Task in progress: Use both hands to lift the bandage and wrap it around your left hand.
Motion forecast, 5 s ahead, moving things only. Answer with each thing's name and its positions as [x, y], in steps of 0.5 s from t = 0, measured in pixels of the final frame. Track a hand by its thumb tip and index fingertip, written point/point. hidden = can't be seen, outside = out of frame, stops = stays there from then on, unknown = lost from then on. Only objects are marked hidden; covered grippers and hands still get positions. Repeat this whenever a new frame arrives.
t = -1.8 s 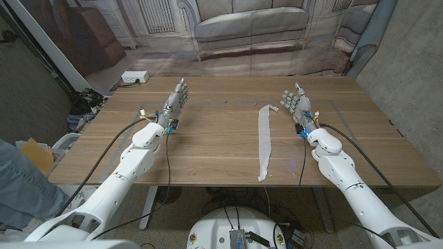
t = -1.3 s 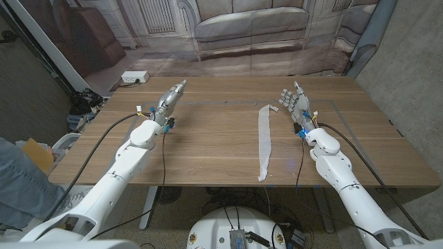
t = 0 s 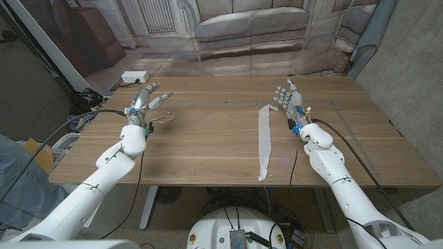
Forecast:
left robot hand: [172, 93]/[159, 84] [169, 97]/[156, 86] [162, 102]/[150, 89] [156, 105]/[148, 90] [151, 108]/[145, 92] [145, 111]/[143, 94] [148, 113]/[147, 98] [151, 116]/[151, 102] [152, 119]/[154, 106] [153, 121]/[155, 109] [154, 122]/[157, 112]
right robot hand: [288, 78]/[278, 87] [287, 78]/[277, 87] [286, 80]/[276, 89] [285, 82]/[275, 91] [284, 83]/[275, 92] [284, 84]/[274, 94] [284, 85]/[274, 94] [284, 85]/[275, 95] [284, 86]/[274, 96] [282, 87]/[273, 97] [280, 87]/[271, 98]

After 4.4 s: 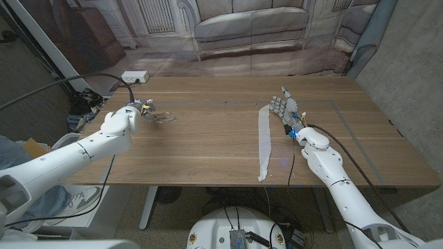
clear plastic piece: [160, 118] [160, 118] [160, 118] [162, 117] [163, 113] [164, 107] [169, 102] [179, 98] [195, 93] [207, 91] [215, 91]
left robot hand: [152, 120]/[155, 109] [154, 122]/[156, 111] [154, 122]/[158, 114] [155, 122]/[158, 115] [155, 118]/[159, 111] [156, 112]/[160, 105] [162, 107]/[165, 100] [172, 102]/[174, 95] [188, 98]/[190, 90] [199, 96]/[202, 89] [208, 96]/[211, 88]
right robot hand: [282, 87]/[273, 97] [280, 87]/[271, 98] [279, 88]/[271, 98] [279, 88]/[270, 98] [280, 87]/[271, 97] [281, 85]/[272, 96] [283, 82]/[274, 91] [284, 79]/[276, 86] [283, 75]/[279, 81] [276, 75]/[278, 80] [273, 83]/[274, 77]

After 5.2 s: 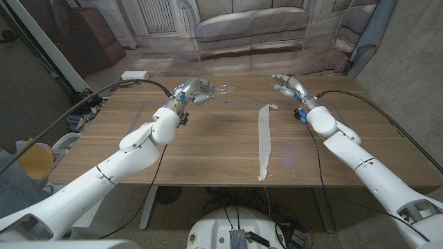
white bandage strip: [264, 140] [264, 140] [264, 140] [264, 140] [264, 140] [264, 140] [264, 140] [264, 140] [264, 139] [264, 138] [269, 127]
clear plastic piece: [219, 91] [222, 91] [224, 91] [225, 91] [228, 91] [231, 91] [232, 91] [231, 91] [230, 91] [229, 91] [231, 87]
left robot hand: [211, 96]/[215, 88] [214, 97]/[217, 88] [215, 98]/[218, 89] [216, 97]/[219, 89] [219, 97]/[222, 90] [222, 98]/[224, 91] [223, 98]/[226, 91] [222, 99]/[225, 91] [221, 98]/[224, 90] [221, 96]/[224, 89] [223, 92]/[226, 84]
right robot hand: [272, 86]/[272, 76] [272, 90]/[270, 79] [272, 94]/[268, 82] [271, 99]/[267, 87] [270, 103]/[268, 92] [270, 107]/[269, 98] [271, 109]/[269, 102] [271, 108]/[270, 103] [272, 106]/[271, 102] [274, 104]/[272, 100] [281, 91]/[278, 86]

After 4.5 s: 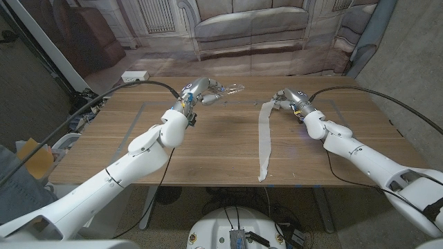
white bandage strip: [264, 138] [269, 127] [274, 116] [280, 104] [286, 92] [283, 80] [272, 59] [263, 43] [259, 36] [253, 34] [244, 35]
clear plastic piece: [229, 91] [231, 87] [234, 82] [235, 79] [236, 76] [239, 75] [244, 78] [244, 82] [244, 90] [250, 95] [253, 97]
left robot hand: [221, 96]/[224, 89] [223, 92]/[226, 84] [225, 88]/[227, 80] [226, 85]/[228, 77] [228, 82]/[229, 74] [231, 81]/[233, 74] [235, 82]/[236, 75] [236, 87]/[238, 79] [237, 94]/[239, 86] [242, 98]/[244, 91] [245, 99]/[247, 92]
right robot hand: [274, 104]/[272, 100] [281, 91]/[278, 86] [289, 77]/[284, 73] [294, 65]/[289, 61] [299, 53]/[293, 48] [294, 36]/[288, 31] [284, 12]/[276, 7] [275, 0]/[267, 0] [270, 0]/[262, 0] [262, 0]/[254, 0] [251, 0]/[244, 0]

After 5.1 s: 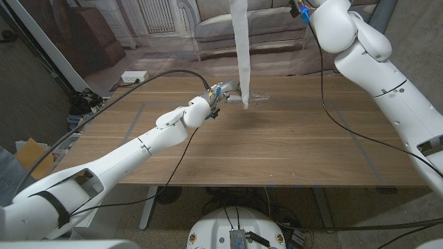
white bandage strip: [242, 35] [243, 39] [245, 42] [250, 49] [256, 59] [260, 71] [261, 76] [258, 75] [256, 74] [253, 76] [252, 79]
clear plastic piece: [254, 97] [253, 97] [252, 97] [253, 95] [254, 91] [255, 85] [254, 76] [251, 69] [247, 63] stops
left robot hand: [246, 100]/[247, 92] [244, 100]/[246, 92] [243, 100]/[245, 92] [243, 98]/[245, 90] [244, 94]/[246, 86] [245, 90]/[247, 81] [244, 82]/[246, 74] [241, 76]/[243, 68] [238, 71]/[240, 63] stops
right robot hand: [248, 0]/[242, 0] [251, 0]/[244, 0] [253, 0]/[246, 0] [259, 5]/[253, 4] [268, 14]/[262, 10] [278, 29]/[272, 25] [284, 55]/[279, 51] [287, 69]/[282, 65] [287, 82]/[282, 78] [281, 92]/[276, 87] [273, 96]/[268, 91]

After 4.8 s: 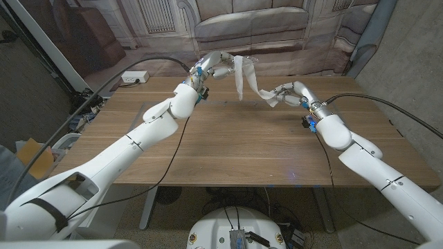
white bandage strip: [251, 79] [252, 80] [253, 82] [254, 82] [255, 83] [256, 83] [259, 81] [262, 81] [262, 79] [262, 77] [262, 74]
clear plastic piece: [244, 62] [249, 64] [254, 67] [259, 71] [264, 76] [268, 81] [270, 82] [271, 83] [270, 82] [267, 79] [265, 75]
left robot hand: [235, 70]/[237, 62] [240, 71]/[242, 63] [245, 73]/[246, 65] [249, 75]/[251, 68] [253, 79]/[255, 72] [256, 82]/[259, 75] [258, 82]/[260, 74] [258, 84]/[261, 76] [256, 83]/[259, 75] [253, 80]/[257, 72] [250, 77]/[255, 69]
right robot hand: [276, 97]/[271, 92] [269, 96]/[264, 91] [262, 95]/[258, 89] [257, 90]/[253, 85] [255, 80]/[252, 75] [254, 71]/[250, 67] [254, 64]/[250, 60] [261, 56]/[257, 52] [270, 54]/[265, 50] [277, 58]/[272, 55] [283, 62]/[279, 59]

